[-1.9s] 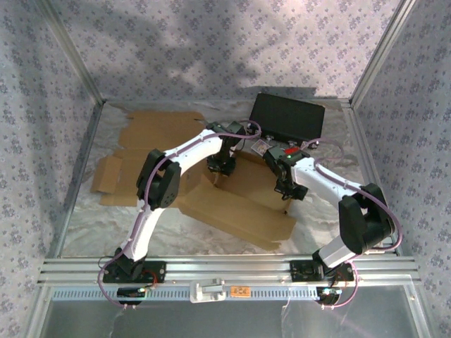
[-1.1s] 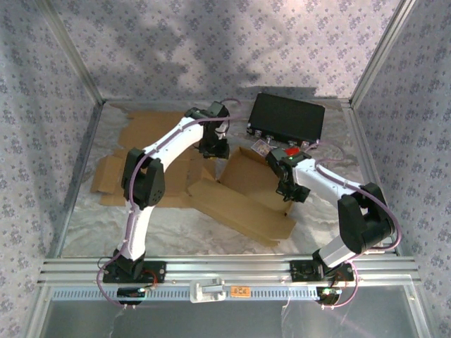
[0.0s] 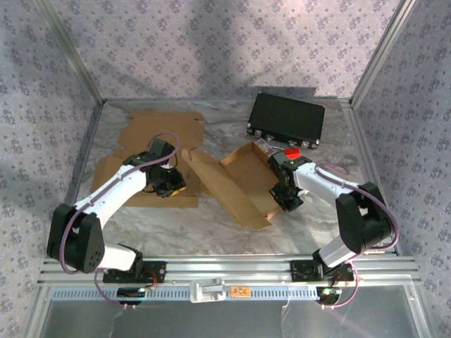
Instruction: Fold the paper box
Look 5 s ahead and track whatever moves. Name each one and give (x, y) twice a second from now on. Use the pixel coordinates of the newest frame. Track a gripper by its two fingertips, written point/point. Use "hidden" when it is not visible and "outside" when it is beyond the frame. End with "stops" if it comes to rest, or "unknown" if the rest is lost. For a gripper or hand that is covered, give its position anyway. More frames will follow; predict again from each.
brown cardboard box: (240, 184) (239, 182) (238, 179) (237, 176) (238, 176) (238, 176) (239, 176) (239, 176) (240, 177) (243, 176) (245, 175)
robot's left gripper: (178, 191)/(182, 188) (182, 188)/(184, 186) (199, 170)/(201, 167) (205, 162)/(207, 159) (211, 159)/(213, 157) (211, 159)/(214, 157) (205, 158)/(210, 154) (180, 156)/(187, 152) (173, 161)/(180, 158) (185, 171)/(195, 173) (197, 161)/(206, 168)
robot's right gripper: (282, 207)/(282, 207) (272, 207)/(272, 207) (251, 204)/(258, 215) (238, 156)/(252, 163) (216, 147)/(231, 147) (208, 156)/(220, 155) (216, 150)/(216, 150) (224, 137)/(225, 137) (249, 138)/(250, 138) (259, 137)/(259, 138) (261, 137)/(261, 137)

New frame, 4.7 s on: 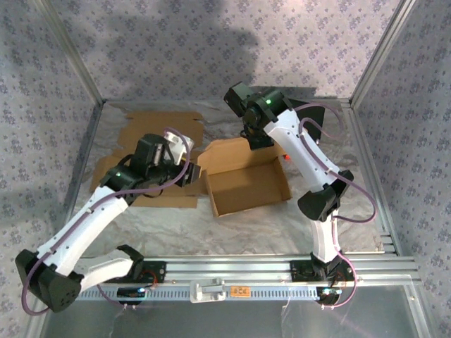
brown cardboard box: (245, 175) (245, 175) (245, 174) (245, 173) (246, 172) (247, 171) (245, 169) (245, 167) (241, 166) (243, 165) (253, 167)
robot's left gripper: (189, 163)/(199, 168) (201, 158)/(209, 164) (207, 158)/(210, 159) (206, 156)/(206, 157) (204, 162)/(204, 162) (203, 165)/(203, 165) (201, 162)/(201, 162) (202, 158)/(202, 158) (201, 145)/(201, 145) (206, 150)/(206, 150) (214, 147)/(214, 147)
robot's right gripper: (259, 138)/(259, 138) (261, 137)/(261, 137) (261, 137)/(261, 138) (261, 122)/(274, 138) (304, 140)/(324, 142) (291, 145)/(305, 139) (282, 134)/(293, 127) (283, 134)/(286, 132) (281, 141)/(281, 141) (282, 157)/(283, 157) (288, 155)/(289, 155)

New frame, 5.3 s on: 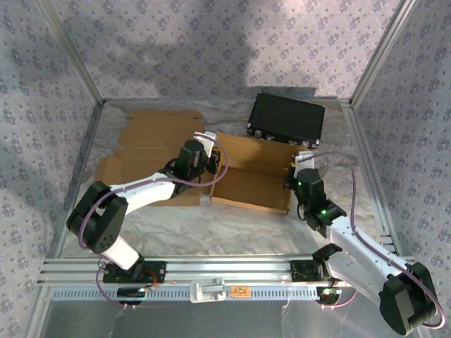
robot's left gripper: (219, 152)/(219, 152) (221, 149)/(221, 149) (219, 157)/(220, 157) (223, 162)/(223, 162) (223, 162)/(223, 162) (223, 162)/(223, 162) (222, 162)/(223, 162) (216, 167)/(223, 168) (209, 178)/(219, 179) (189, 179)/(199, 177) (202, 174)/(212, 169)
robot's right gripper: (293, 164)/(293, 164) (294, 166)/(295, 166) (291, 167)/(292, 166) (289, 173)/(304, 175) (301, 169)/(312, 179) (283, 147)/(285, 163) (281, 154)/(281, 156) (281, 157)/(281, 157) (279, 165)/(279, 165) (277, 175)/(277, 176) (277, 187)/(277, 187)

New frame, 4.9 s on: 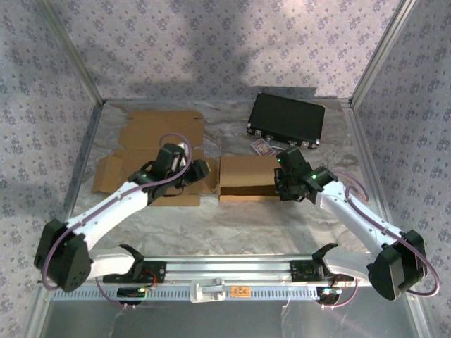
robot's left gripper: (196, 174)/(207, 169) (211, 182)/(221, 178) (218, 183)/(223, 182) (218, 185)/(223, 183) (217, 185)/(223, 183) (212, 178)/(220, 176) (216, 181)/(222, 179) (220, 180)/(223, 179) (220, 179)/(222, 178) (216, 177)/(217, 177) (214, 177)/(215, 177)
robot's right gripper: (277, 184)/(277, 184) (277, 190)/(277, 190) (280, 194)/(283, 206) (299, 169)/(311, 180) (288, 174)/(301, 178) (288, 175)/(296, 178) (287, 176)/(298, 180) (288, 168)/(300, 175) (285, 170)/(298, 180) (280, 168)/(291, 179) (273, 162)/(281, 172)

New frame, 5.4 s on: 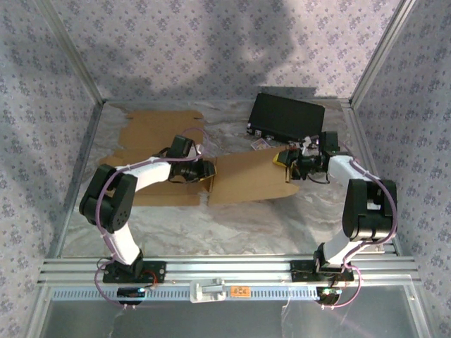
brown cardboard box: (250, 177) (255, 170) (256, 176) (255, 181) (256, 183) (264, 181) (261, 179) (255, 182) (256, 183) (256, 184) (252, 187)
robot's left gripper: (210, 176)/(215, 173) (210, 153)/(219, 157) (218, 175)/(222, 191) (219, 177)/(221, 193) (222, 178)/(223, 191) (228, 179)/(230, 190) (228, 179)/(230, 189) (224, 183)/(227, 193) (224, 182)/(228, 193) (224, 182)/(227, 192) (217, 186)/(219, 195)
robot's right gripper: (274, 161)/(278, 169) (281, 158)/(284, 170) (279, 168)/(282, 180) (278, 175)/(281, 187) (277, 178)/(280, 194) (283, 178)/(288, 198) (319, 161)/(326, 181) (293, 172)/(302, 185) (289, 175)/(296, 185) (306, 148)/(316, 157) (296, 154)/(307, 154)

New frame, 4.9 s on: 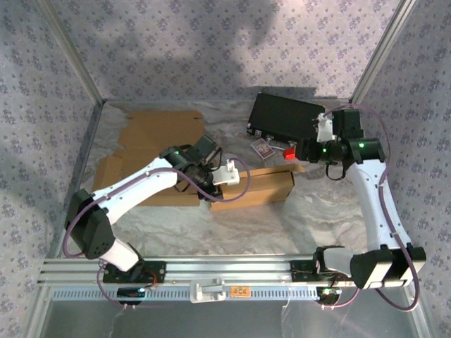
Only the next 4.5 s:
robot's left gripper: (219, 186)/(221, 196) (214, 185)/(216, 194) (214, 185)/(216, 194) (214, 184)/(216, 194) (214, 184)/(216, 194) (214, 184)/(216, 194) (215, 184)/(217, 193) (217, 183)/(220, 192) (218, 182)/(220, 192) (212, 175)/(220, 188)
robot's right gripper: (298, 152)/(309, 153) (291, 165)/(302, 163) (291, 165)/(298, 163) (292, 165)/(296, 164) (291, 164)/(297, 162) (290, 165)/(293, 163) (290, 165)/(290, 165) (291, 164)/(291, 164) (293, 172)/(293, 172) (292, 172)/(292, 172)

